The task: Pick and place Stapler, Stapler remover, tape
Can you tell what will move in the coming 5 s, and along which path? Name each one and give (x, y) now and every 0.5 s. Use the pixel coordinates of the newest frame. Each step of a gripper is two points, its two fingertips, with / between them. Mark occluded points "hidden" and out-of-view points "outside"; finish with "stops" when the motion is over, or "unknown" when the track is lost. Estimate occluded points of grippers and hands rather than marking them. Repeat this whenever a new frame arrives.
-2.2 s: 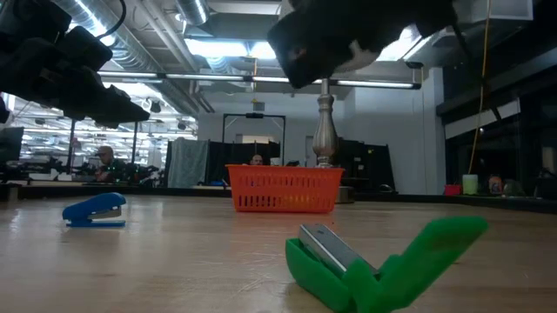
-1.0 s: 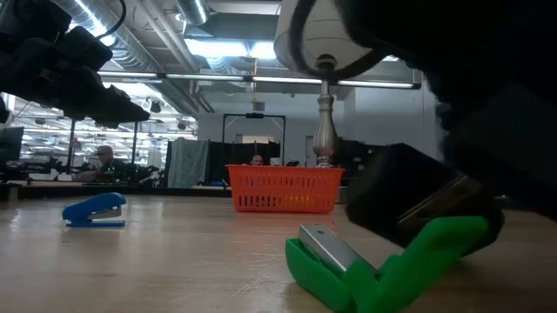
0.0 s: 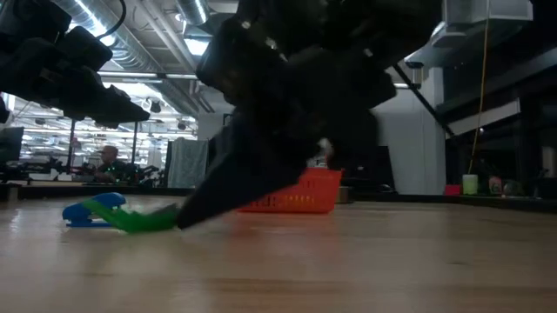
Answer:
green stapler: (133, 217) (129, 216) (128, 216) (128, 216) (128, 216) (127, 216) (128, 215) (142, 191) (183, 163) (223, 154) (253, 151)
right gripper: (180, 225)/(178, 219) (163, 185)/(159, 180) (170, 160)/(156, 155) (175, 171)/(155, 165) (169, 193)/(148, 185) (163, 212)/(141, 203) (162, 219)/(146, 210) (176, 194)/(168, 186) (214, 164)/(206, 157) (248, 154)/(241, 148) (272, 152)/(268, 148)

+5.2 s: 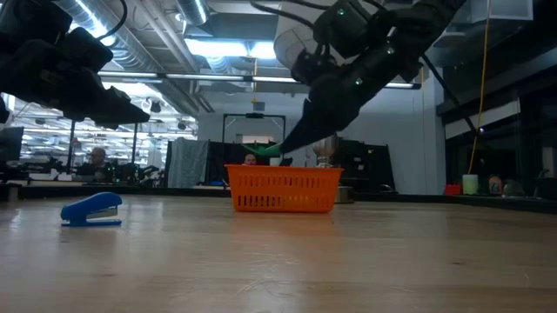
green stapler: (265, 150) (275, 159) hidden hidden hidden hidden hidden hidden hidden hidden hidden
blue stapler: (91, 210) (91, 210) (91, 210) (91, 210) (91, 210) (91, 210) (91, 210) (91, 210) (91, 210) (92, 211) (99, 197)
right gripper: (281, 151)/(278, 148) (289, 159)/(285, 156) (290, 164)/(285, 161) (287, 162)/(279, 159) (272, 135)/(267, 130) (239, 98)/(237, 92) (187, 112)/(183, 106) (134, 141)/(128, 135) (96, 187)/(93, 180) (94, 211)/(95, 202) (105, 197)/(104, 190)

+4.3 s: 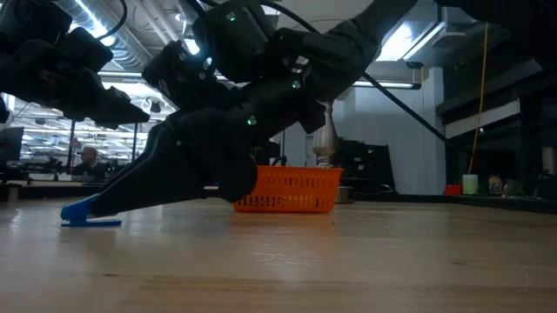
blue stapler: (91, 210) (94, 211) (114, 155) (162, 110) (200, 106) (229, 125) (257, 144) hidden hidden hidden hidden
right gripper: (91, 211)/(94, 201) (98, 211)/(98, 204) (121, 154)/(119, 149) (166, 109)/(164, 104) (202, 104)/(201, 100) (231, 122)/(229, 118) (259, 140)/(258, 136) (302, 129)/(300, 126) (354, 100)/(352, 97) (397, 78)/(395, 75) (416, 80)/(415, 77)

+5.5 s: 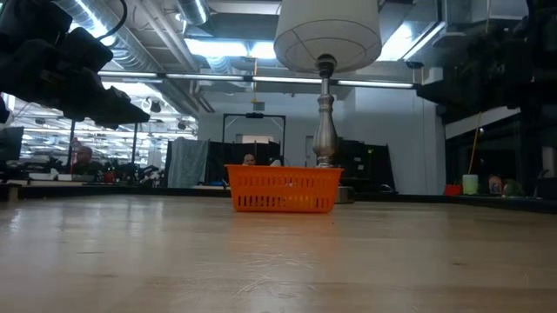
right gripper: (418, 94)/(417, 90) (417, 116)/(416, 112) (420, 130)/(420, 127) stops

